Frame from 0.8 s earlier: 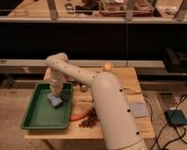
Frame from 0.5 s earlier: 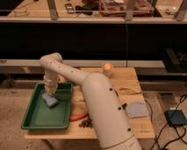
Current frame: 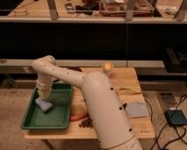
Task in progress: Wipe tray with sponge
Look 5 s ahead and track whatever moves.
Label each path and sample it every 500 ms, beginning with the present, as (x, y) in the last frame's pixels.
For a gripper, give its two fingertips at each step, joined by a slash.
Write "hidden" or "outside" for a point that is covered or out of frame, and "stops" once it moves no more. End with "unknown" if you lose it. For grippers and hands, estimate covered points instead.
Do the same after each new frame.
blue sponge: (44, 105) (49, 109) (55, 108) (57, 102) (56, 101) (55, 107) (55, 112) (56, 106) (55, 100) (49, 105) (47, 110)
robot's right gripper: (45, 97)/(44, 98) (48, 102)/(47, 103) (57, 101)/(56, 102) (60, 94)/(59, 94) (51, 93)/(50, 93) (44, 102)/(43, 102) (52, 105)/(51, 106) (60, 98)/(60, 99) (56, 93)/(55, 93) (48, 96)/(47, 97) (47, 105)/(46, 105)

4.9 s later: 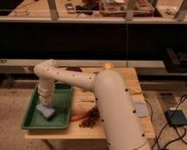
blue sponge: (46, 111) (50, 107) (54, 102) (49, 104) (45, 110) (53, 111) (58, 105) (53, 101) (45, 105) (46, 113) (56, 109)
robot's right gripper: (46, 103)/(45, 104) (54, 105)/(53, 105) (57, 96)/(56, 97) (49, 95)/(48, 96) (44, 103)/(43, 104) (52, 105)/(51, 106) (60, 96)/(59, 97) (56, 93)/(55, 94) (43, 97)/(42, 98) (46, 106)/(45, 107) (56, 102)/(56, 103)

